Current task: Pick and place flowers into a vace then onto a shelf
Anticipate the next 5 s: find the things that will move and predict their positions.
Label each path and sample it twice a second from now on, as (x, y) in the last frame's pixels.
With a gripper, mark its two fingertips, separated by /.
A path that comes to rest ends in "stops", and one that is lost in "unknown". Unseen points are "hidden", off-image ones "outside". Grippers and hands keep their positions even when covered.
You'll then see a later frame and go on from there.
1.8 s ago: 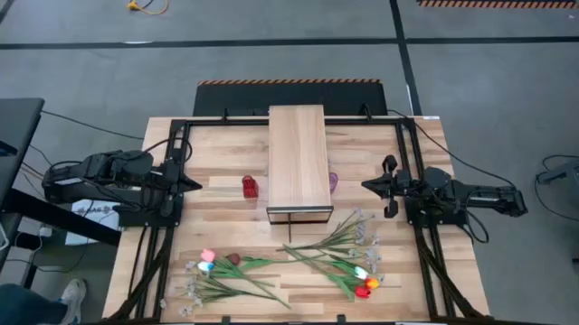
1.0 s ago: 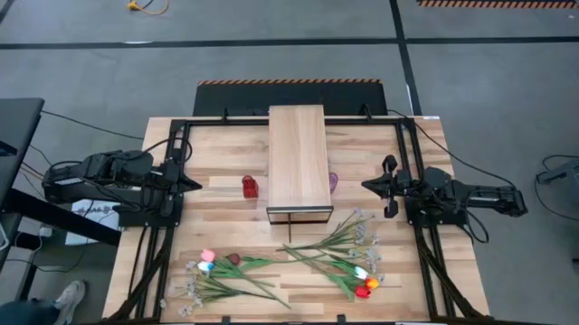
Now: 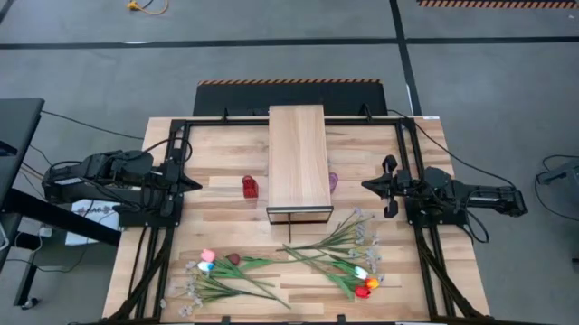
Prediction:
robot's left gripper: (203, 188)/(203, 188) (203, 188)/(203, 188) (203, 188)/(203, 188) (204, 186)/(204, 186) (203, 170)/(203, 170) (203, 170)/(203, 170) (205, 168)/(205, 168) (206, 186)/(206, 186) stops
robot's right gripper: (361, 184)/(361, 184) (361, 181)/(361, 181) (367, 178)/(367, 178) (381, 169)/(381, 169) (384, 178)/(384, 178) (345, 180)/(345, 180) (333, 219)/(333, 219) (331, 247)/(331, 247) (330, 280)/(330, 276) (329, 286)/(332, 278) (337, 289)/(340, 282)

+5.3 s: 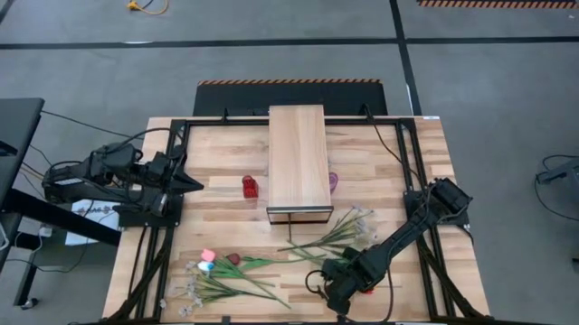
red tulip: (337, 270) (337, 270) (337, 270) (338, 269) (338, 268) (338, 270) (338, 269) (338, 265) (338, 260) (338, 256) (327, 255)
orange tulip: (343, 266) (343, 266) (343, 266) (343, 266) (344, 265) (344, 266) (343, 268) (343, 274) (344, 279) stops
robot's left gripper: (206, 187)/(206, 187) (206, 187)/(206, 187) (206, 188)/(206, 188) (206, 188)/(206, 188) (205, 190)/(205, 190) (205, 190)/(205, 190) (208, 193)/(208, 193) (238, 217)/(237, 218) (265, 240)/(261, 244) (278, 256)/(273, 259) (289, 245)/(285, 248)
robot's right gripper: (335, 290)/(337, 283) (332, 281)/(334, 274) (332, 277)/(334, 271) (333, 276)/(335, 269) (334, 273)/(334, 271) (330, 277)/(330, 276) (334, 276)/(334, 275) (333, 271)/(333, 270) (332, 265)/(331, 264) (331, 259)/(331, 258) (331, 260)/(331, 259)

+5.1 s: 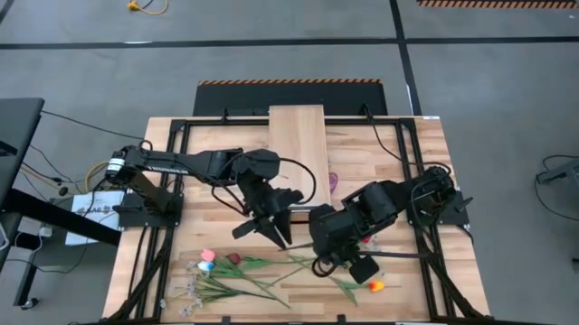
red tulip: (326, 255) (332, 243) (326, 232) (321, 220) (317, 213) (317, 214) (318, 215) (320, 218) (321, 217) (317, 211) (308, 205)
robot's left gripper: (290, 244)/(285, 248) (291, 231)/(287, 235) (311, 211)/(308, 217) (309, 208)/(306, 215) (311, 211)/(308, 218) (309, 208)/(306, 216) (312, 208)/(309, 216) (308, 219)/(303, 229) (306, 214)/(301, 225) (264, 193)/(259, 204) (281, 215)/(275, 225)
robot's right gripper: (332, 259)/(331, 259) (346, 243)/(345, 242) (335, 229)/(335, 229) (325, 226)/(324, 226) (319, 221)/(318, 221) (319, 223)/(319, 222) (320, 224)/(319, 223) (323, 229)/(323, 228) (324, 230)/(323, 229) (337, 225)/(337, 224) (310, 214)/(310, 214)

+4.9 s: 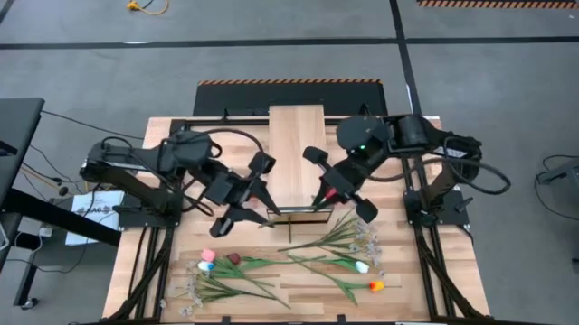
red tulip: (308, 205) (307, 207) (300, 201) (297, 198) (294, 195) (285, 179) (274, 158) (260, 152) (258, 152) (265, 169) (266, 172)
robot's left gripper: (281, 216)/(275, 225) (282, 204)/(276, 214) (279, 204)/(273, 214) (279, 210)/(278, 211) (285, 203)/(285, 203) (294, 183)/(294, 183) (285, 177)/(285, 177) (281, 180)/(281, 180) (278, 196)/(278, 196) (275, 218)/(275, 218) (274, 223)/(274, 223)
robot's right gripper: (312, 213)/(312, 212) (309, 216)/(309, 215) (306, 206)/(305, 205) (306, 206)/(306, 206) (304, 198)/(301, 193) (311, 182)/(307, 173) (311, 172)/(310, 164) (325, 175)/(326, 169) (306, 160)/(309, 155) (288, 169)/(289, 165) (274, 178)/(275, 173)

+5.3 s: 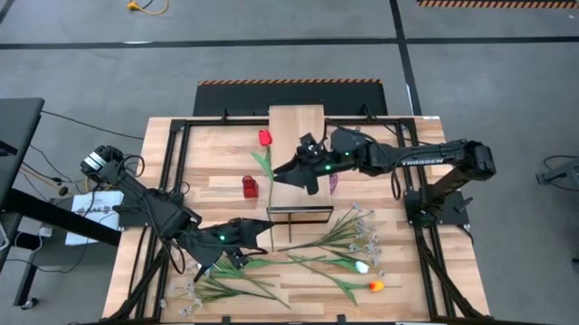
red tulip: (267, 174) (266, 174) (266, 174) (267, 175) (268, 175) (273, 178) (285, 185) (297, 192) (293, 194) (283, 204) (281, 208)
robot's left gripper: (274, 223)/(274, 223) (274, 223)/(274, 223) (274, 223)/(274, 223) (273, 223)/(273, 223) (274, 226)/(274, 226) (273, 222)/(274, 227) (260, 203)/(264, 214) (272, 184)/(275, 197) (281, 193)/(280, 205) (290, 200)/(289, 211) (290, 200)/(289, 211)
robot's right gripper: (273, 179)/(273, 173) (273, 181)/(274, 176) (270, 182)/(271, 177) (262, 180)/(263, 177) (263, 179)/(263, 179) (266, 175)/(266, 175) (293, 158)/(293, 158) (298, 193)/(298, 193) (286, 202)/(286, 202) (276, 211)/(276, 210) (276, 213)/(276, 213)

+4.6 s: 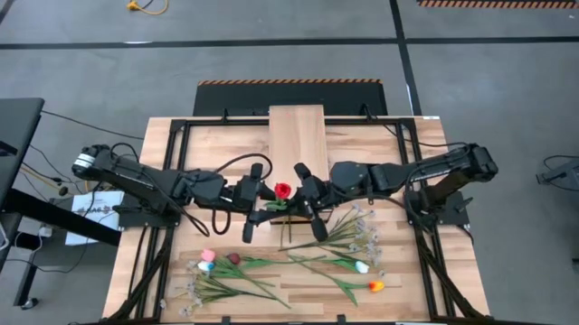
red tulip: (280, 207) (281, 209) (280, 213) (280, 209) (279, 209) (278, 209) (273, 207) (258, 191) (241, 174) (238, 167) (238, 166)
robot's left gripper: (290, 200)/(289, 211) (290, 200)/(289, 212) (291, 201)/(289, 213) (290, 203)/(288, 215) (290, 203)/(288, 215) (286, 204)/(286, 207) (285, 205)/(285, 205) (262, 185)/(262, 185) (247, 165)/(247, 166) (244, 161)/(244, 161) (245, 158)/(245, 158)
robot's right gripper: (276, 211)/(276, 211) (276, 215)/(276, 214) (279, 220)/(279, 220) (275, 216)/(275, 216) (277, 217)/(277, 217) (278, 218)/(278, 217) (279, 222)/(276, 209) (276, 215)/(274, 193) (278, 203)/(278, 179) stops

